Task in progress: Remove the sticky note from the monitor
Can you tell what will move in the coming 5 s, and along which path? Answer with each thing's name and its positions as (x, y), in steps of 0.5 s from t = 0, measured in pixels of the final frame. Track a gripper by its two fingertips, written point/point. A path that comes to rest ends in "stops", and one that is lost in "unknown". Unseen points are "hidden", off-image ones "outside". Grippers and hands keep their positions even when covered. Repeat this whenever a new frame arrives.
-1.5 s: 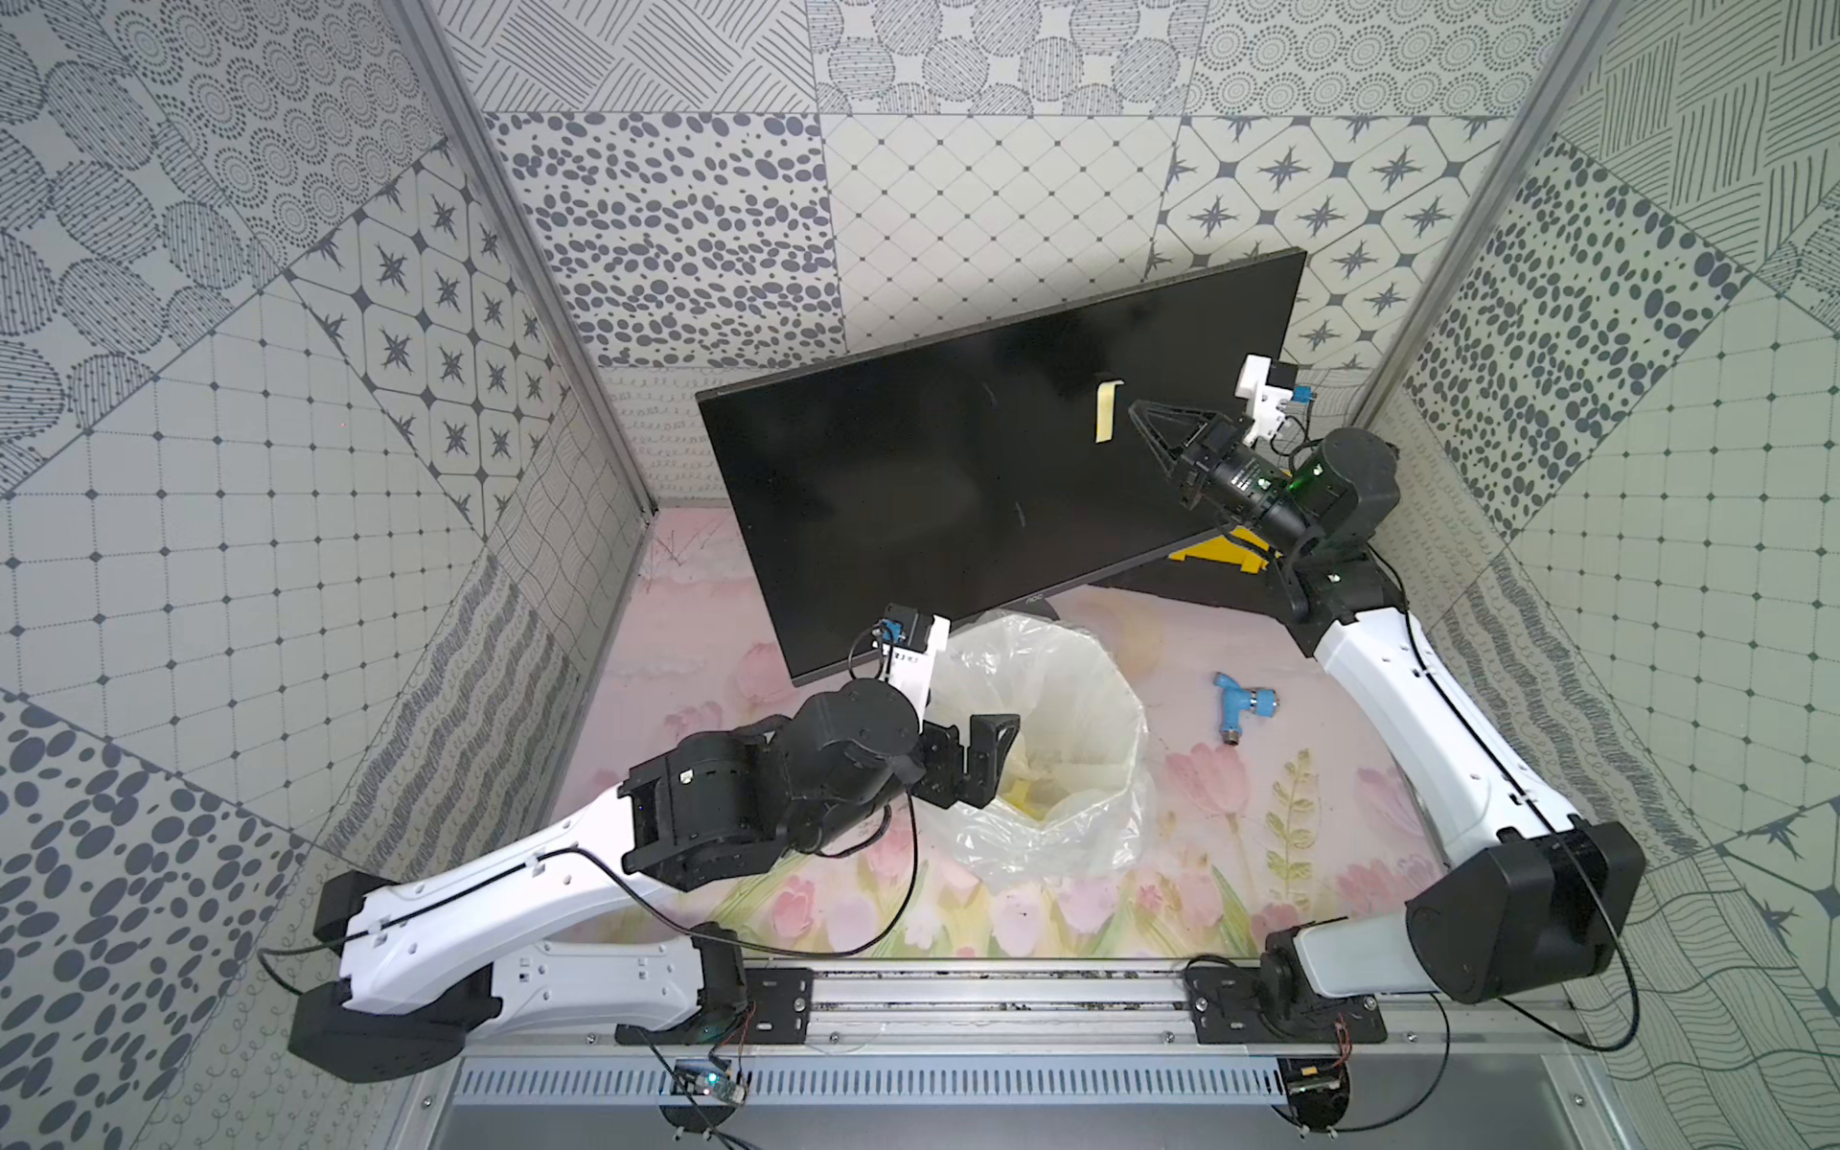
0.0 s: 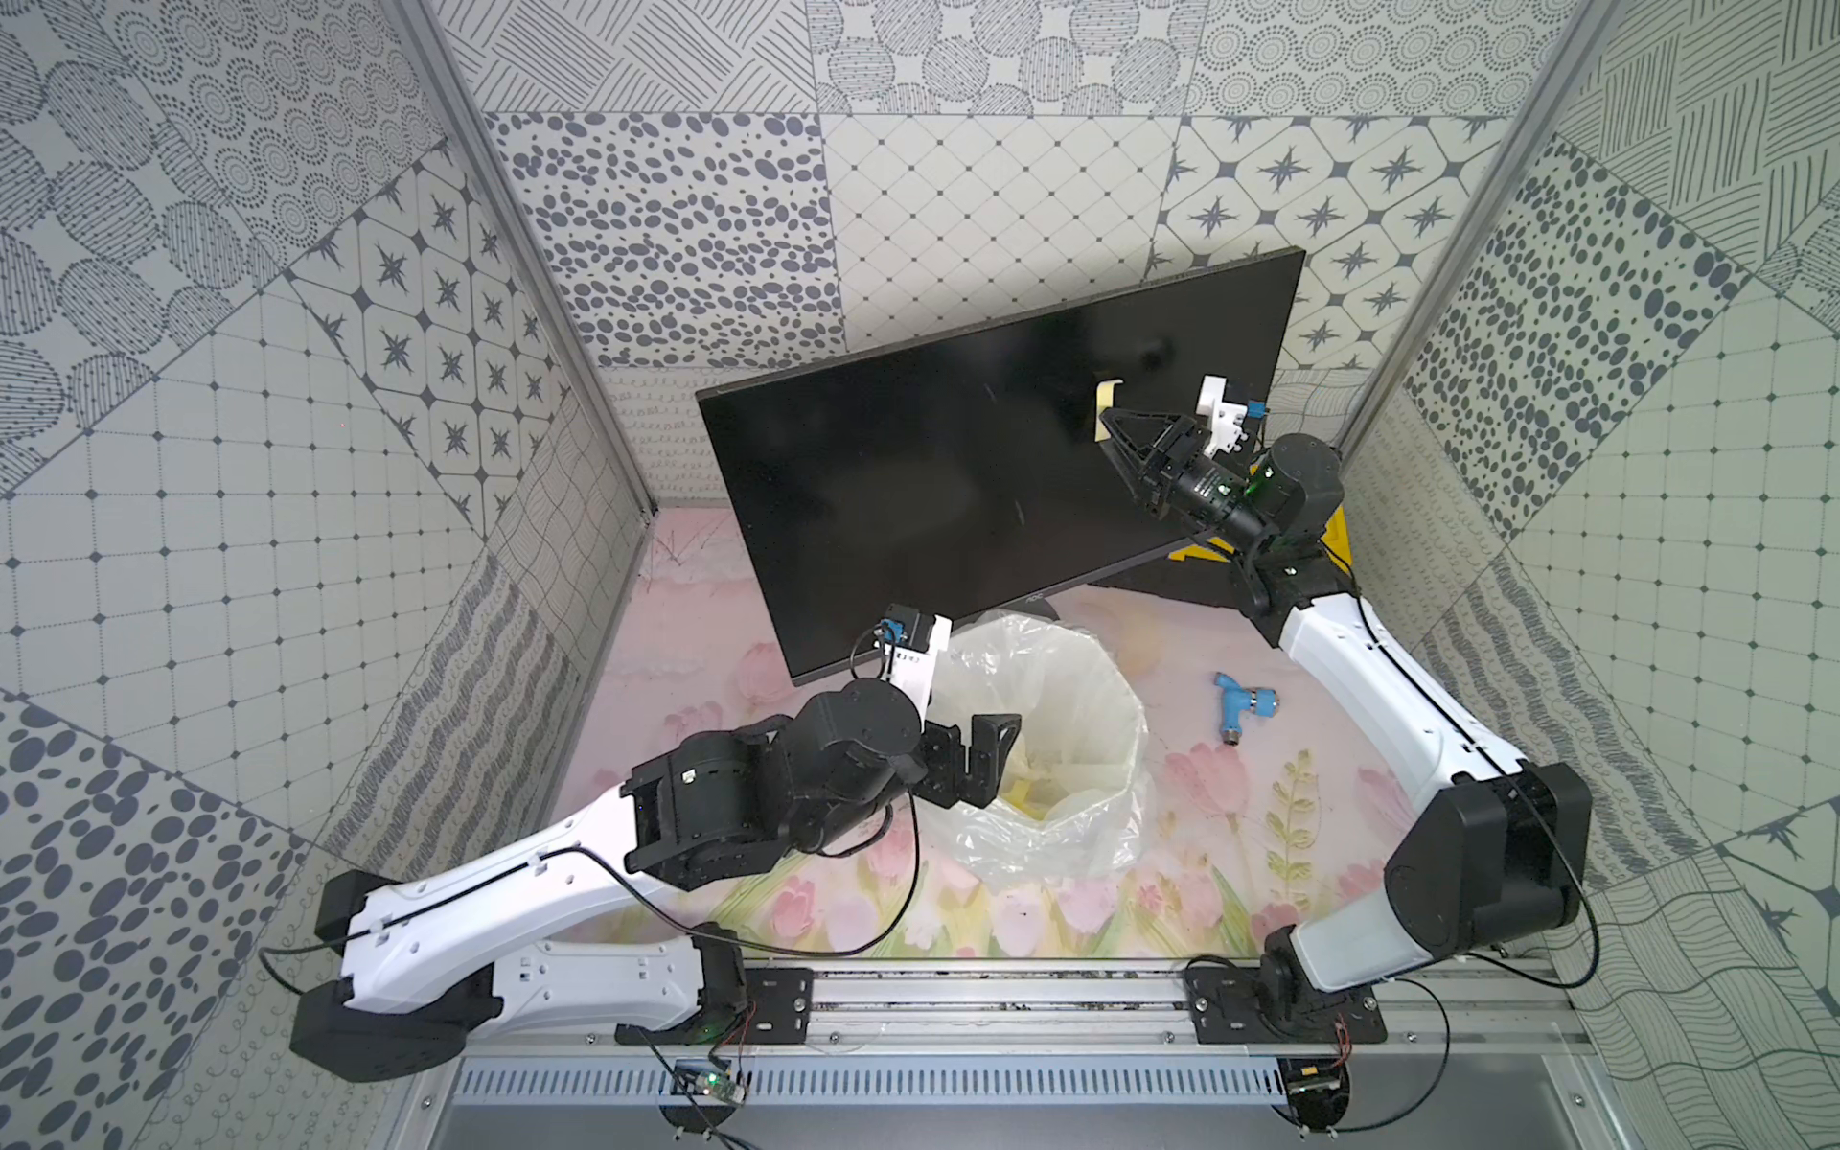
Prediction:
yellow sticky note: (1107, 411) (1104, 411) (1115, 411) (1087, 500) (1042, 613) (1003, 711) (995, 730) stops
left gripper: (1018, 719)/(937, 684) (1018, 719)/(937, 684) (1018, 719)/(937, 684) (1012, 710)/(923, 676) (993, 695)/(894, 661) (978, 684)/(870, 652) (897, 658)/(782, 635) (785, 678)/(653, 667) (771, 716)/(664, 704) (764, 619)/(659, 617) (723, 591)/(625, 597)
right gripper: (1104, 411)/(1101, 440) (1104, 423)/(1104, 431) (1115, 431)/(1115, 437) (1098, 517)/(1098, 523) (1064, 588)/(1064, 597) (1037, 639)/(1037, 648) (1093, 566)/(1093, 578) (1190, 552)/(1185, 592) (1233, 589)/(1207, 635) (1241, 586)/(1215, 632) (1250, 585)/(1224, 631)

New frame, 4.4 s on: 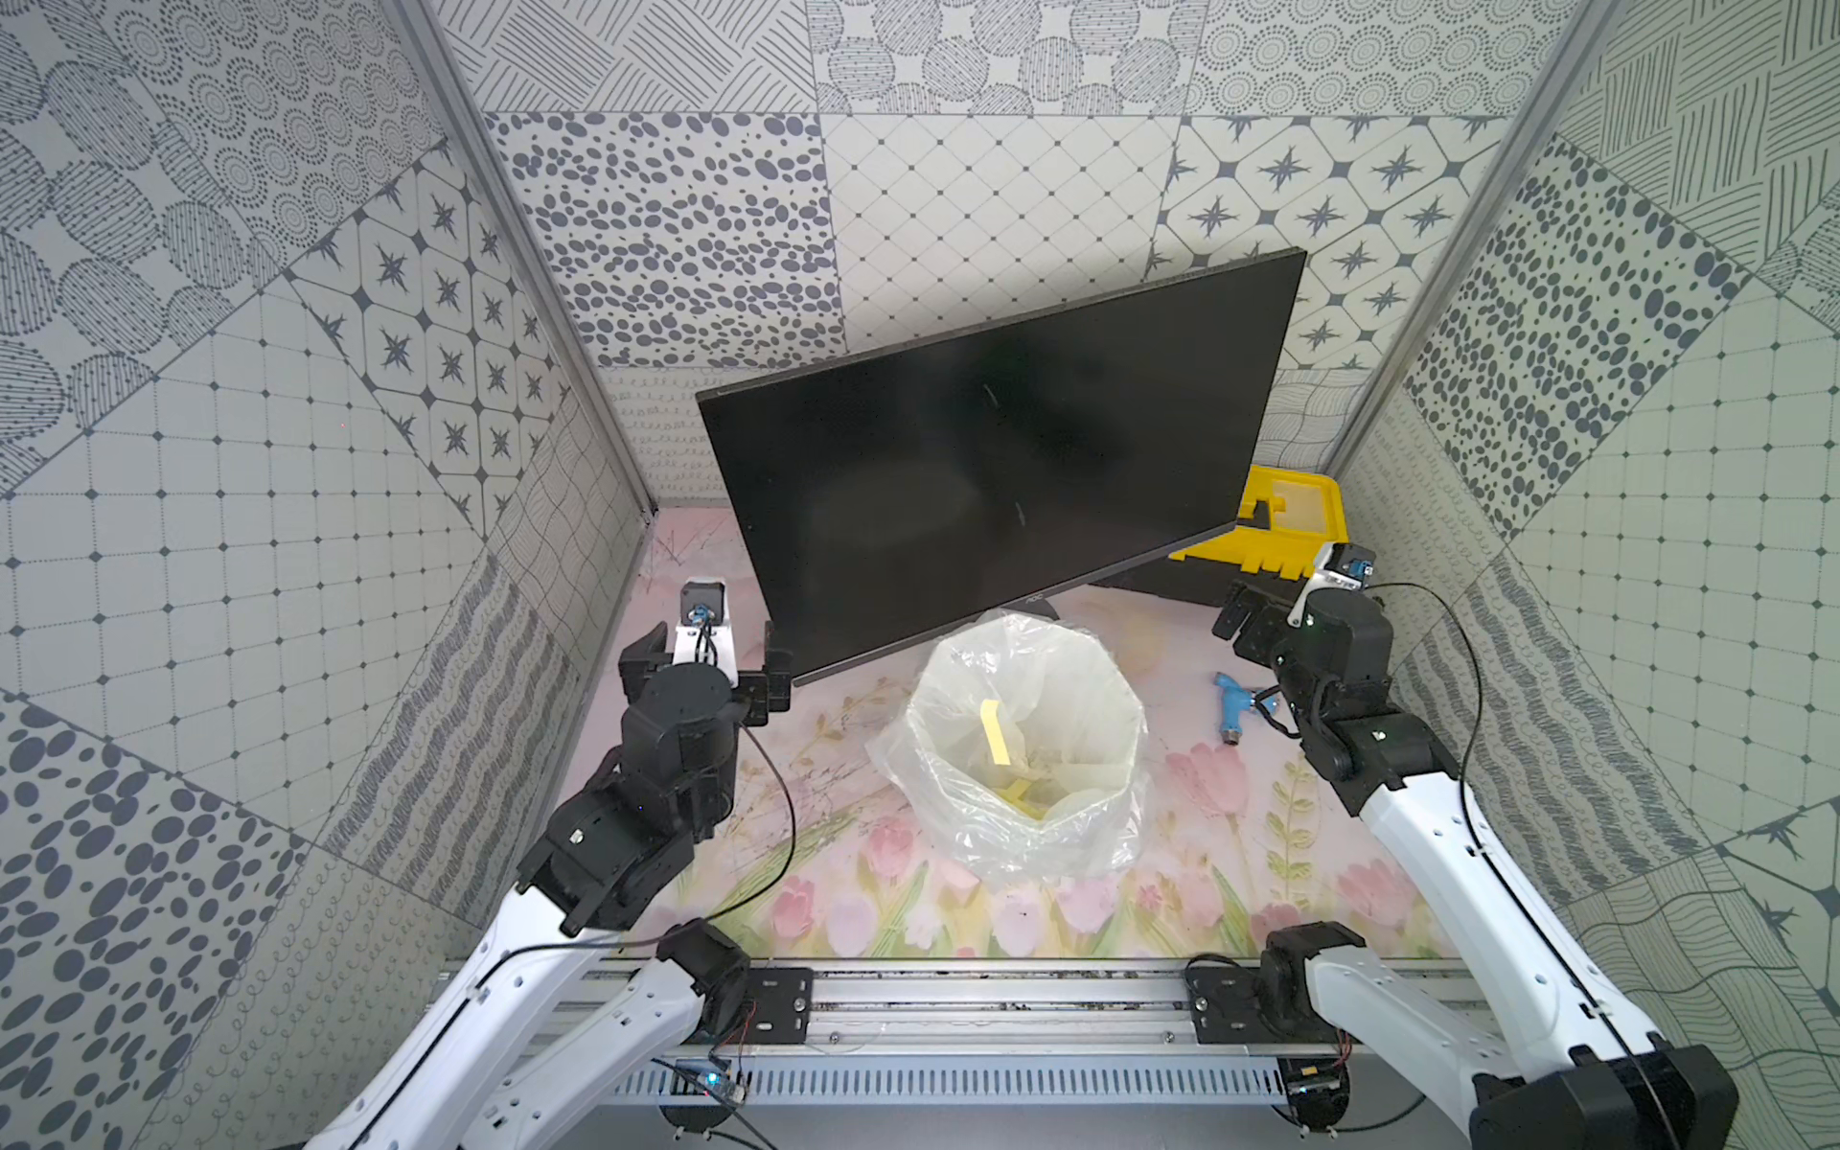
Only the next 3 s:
left gripper: (771, 624)/(664, 621) (726, 590)/(628, 596) (707, 598)/(611, 609) (754, 643)/(676, 647) (790, 668)/(721, 668) (814, 671)/(745, 671) (831, 673)/(762, 673)
right gripper: (1239, 586)/(1213, 632) (1250, 584)/(1225, 630) (1247, 590)/(1222, 636) (1236, 607)/(1216, 651) (1219, 623)/(1204, 667) (1196, 638)/(1184, 685) (1179, 650)/(1170, 699)

